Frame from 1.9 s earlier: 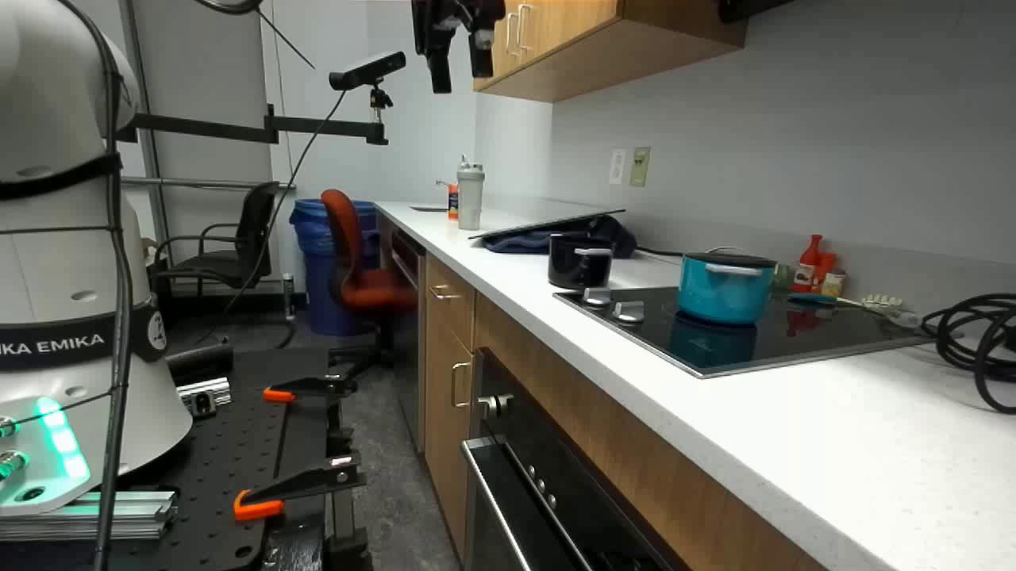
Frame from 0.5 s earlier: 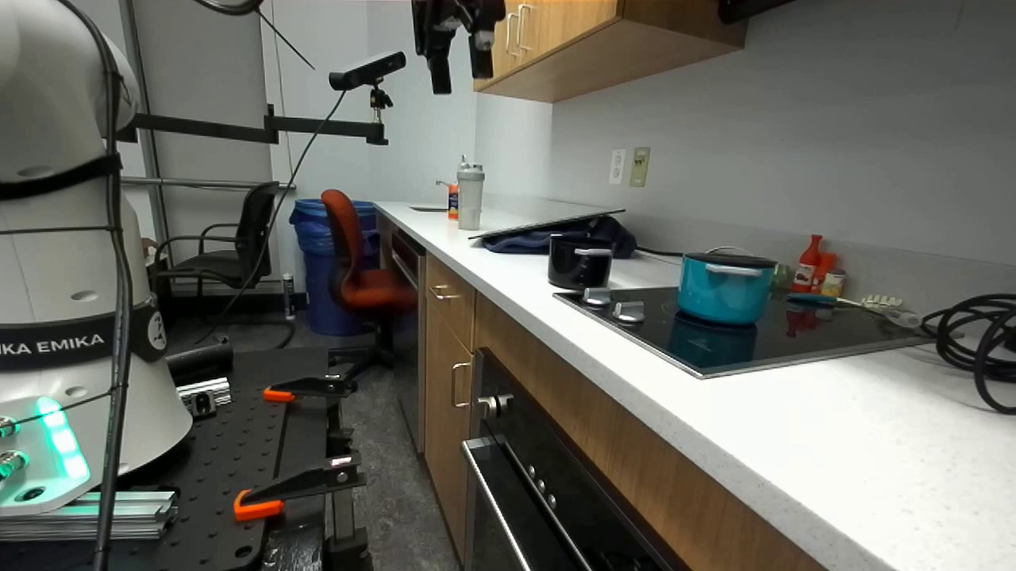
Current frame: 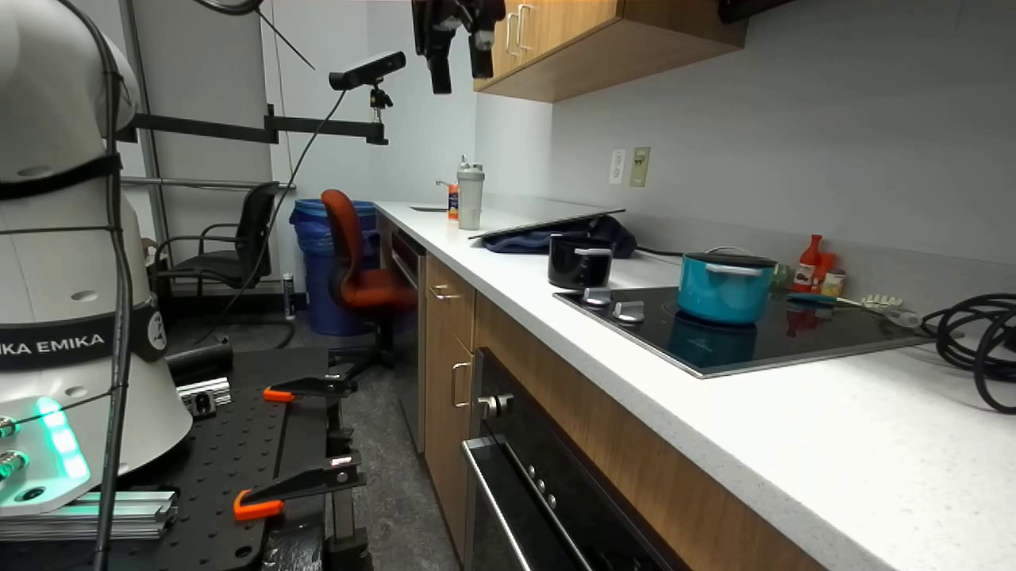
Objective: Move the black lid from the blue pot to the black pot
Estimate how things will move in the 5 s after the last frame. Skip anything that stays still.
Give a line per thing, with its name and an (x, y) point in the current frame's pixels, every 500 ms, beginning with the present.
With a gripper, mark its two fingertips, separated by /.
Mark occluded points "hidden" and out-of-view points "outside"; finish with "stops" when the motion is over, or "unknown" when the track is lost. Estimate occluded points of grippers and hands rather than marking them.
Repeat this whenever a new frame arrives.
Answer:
gripper: (482, 78)/(446, 93) (482, 78)/(446, 93) (483, 82)/(446, 96) (514, 118)/(476, 128) (556, 168)/(520, 171) (598, 178)/(563, 181) (610, 173)/(575, 176) (609, 175)/(574, 178) (619, 192)/(583, 193) (657, 203)/(622, 200) (703, 211)/(668, 209)

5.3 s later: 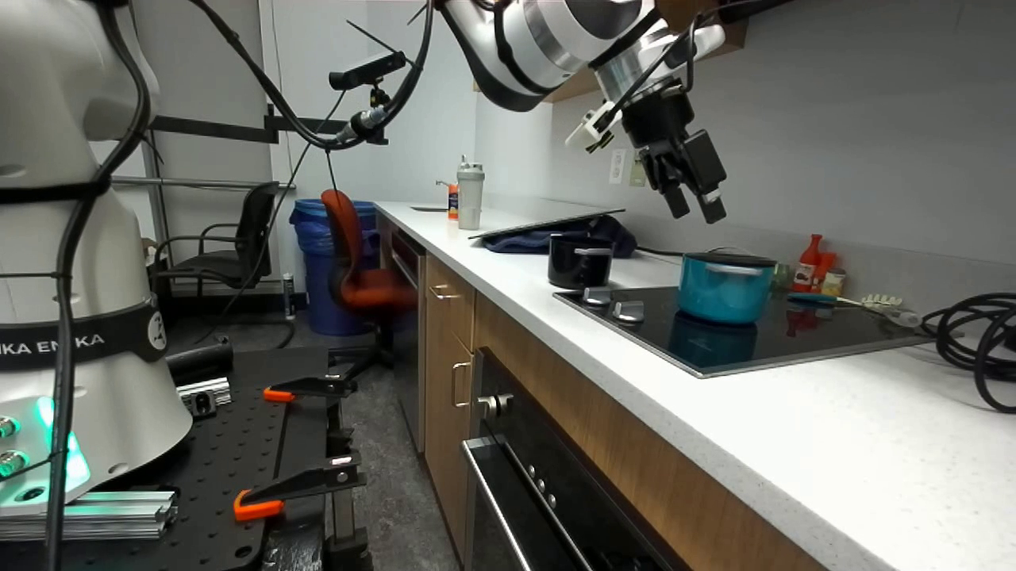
black lid: (729, 259) (729, 259) (729, 259) (729, 259) (729, 259) (729, 259) (729, 259) (730, 259) (735, 259) (733, 256) (717, 237)
gripper: (717, 220)/(685, 215) (716, 232)/(687, 225) (715, 234)/(686, 227) (728, 233)/(702, 223) (733, 245)/(713, 232) (739, 245)/(721, 231) (752, 251)/(734, 238) (756, 257)/(744, 250) (760, 252)/(757, 251) (756, 250)/(753, 249) (743, 222)/(739, 221)

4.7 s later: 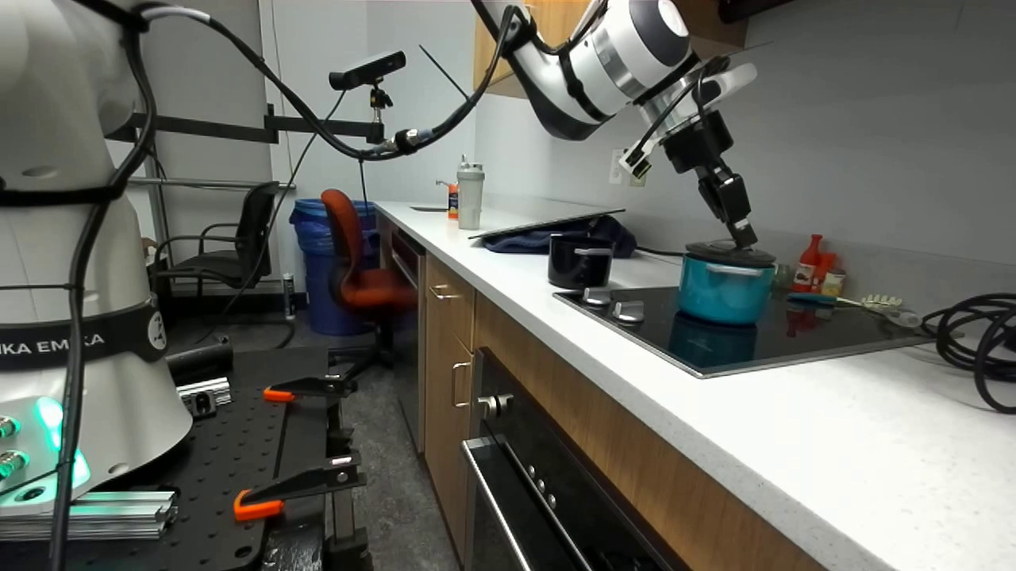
black lid: (730, 254) (710, 229) (678, 223) (648, 220) (624, 222) (596, 226) (578, 228) (574, 230) (579, 231) stops
gripper: (751, 244)/(748, 243) (734, 216)/(731, 215) (693, 214)/(689, 213) (665, 216)/(661, 214) (644, 214)/(640, 213) (612, 221)/(608, 219) (590, 223)/(586, 222) (588, 226)/(584, 224) (594, 226)/(590, 225) (597, 226)/(593, 224) (604, 229)/(588, 223)

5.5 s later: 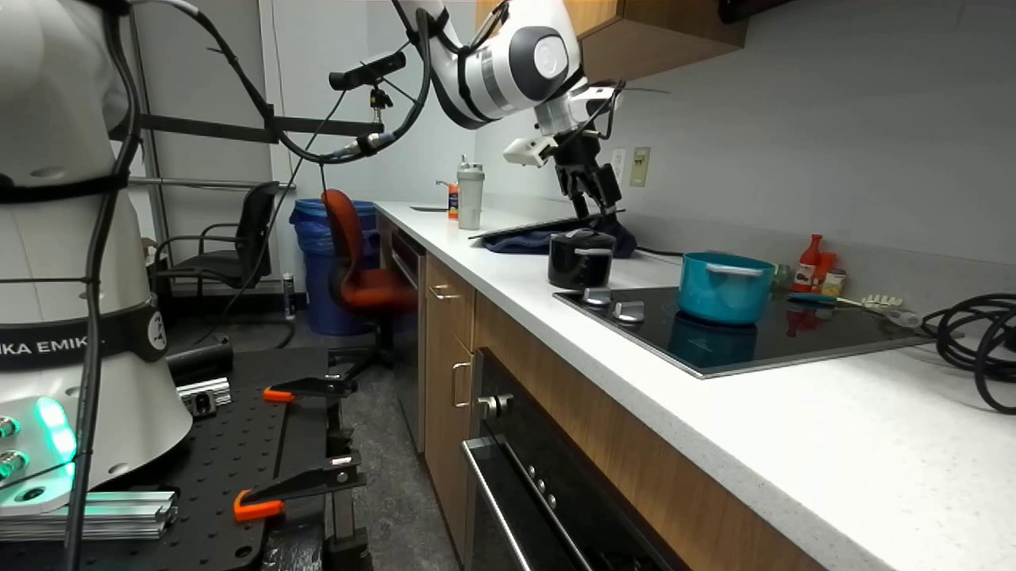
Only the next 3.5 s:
gripper: (612, 225)/(586, 217) (640, 216)/(612, 209) (660, 203)/(631, 198) (640, 200)/(614, 198) (614, 182)/(593, 184) (606, 171)/(587, 175) stops

